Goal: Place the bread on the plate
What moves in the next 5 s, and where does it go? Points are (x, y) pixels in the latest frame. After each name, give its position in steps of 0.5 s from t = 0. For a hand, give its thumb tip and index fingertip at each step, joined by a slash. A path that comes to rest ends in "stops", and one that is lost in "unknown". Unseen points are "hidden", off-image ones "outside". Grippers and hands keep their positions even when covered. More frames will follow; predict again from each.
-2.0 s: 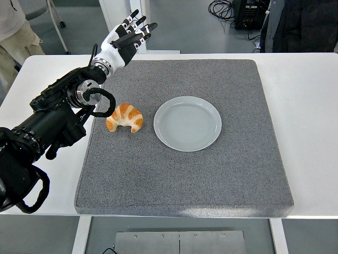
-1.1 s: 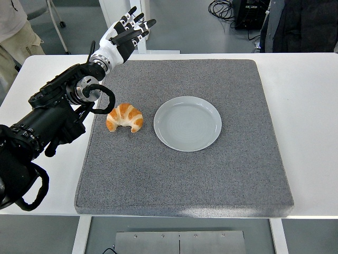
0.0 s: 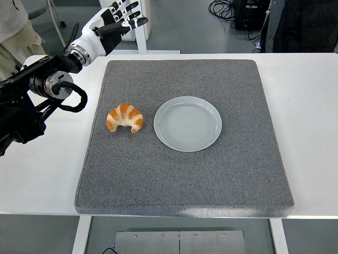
croissant: (125, 117) (125, 117) (125, 117) (125, 117) (125, 117) (125, 117) (125, 117) (126, 117) (126, 115) (127, 113) (129, 112)
black and white robot hand: (147, 20)/(128, 0) (143, 27)/(131, 0) (135, 64)/(137, 10) (120, 100)/(137, 46) (116, 125)/(138, 76) (119, 133)/(140, 88) (123, 134)/(142, 92) (125, 130)/(142, 89) (128, 126)/(144, 90) (133, 124)/(146, 100) (135, 120)/(146, 106)

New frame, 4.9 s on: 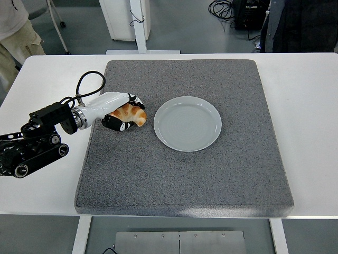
croissant: (128, 114) (131, 104) (136, 56) (154, 34) (193, 45) (214, 78) (209, 106) (199, 120) (193, 126) (191, 125) (189, 123)
black and white robot hand: (134, 123)/(145, 108) (138, 113)/(149, 98) (143, 66)/(155, 49) (161, 45)/(176, 27) (198, 56)/(217, 40) (217, 88)/(236, 75) (211, 114)/(229, 104) (201, 127)/(218, 118) (196, 133)/(211, 124) (194, 133)/(209, 123) (187, 132)/(220, 96)

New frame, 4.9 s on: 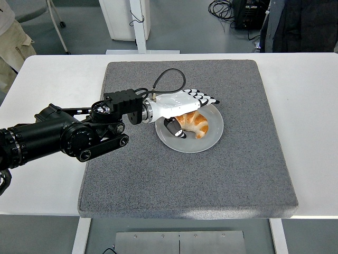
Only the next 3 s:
black and white robot hand: (186, 137)/(219, 102) (191, 115)/(221, 71) (187, 67)/(191, 27) (177, 27)/(160, 0) (161, 5)/(138, 0) (153, 0)/(129, 0) (145, 1)/(123, 0)

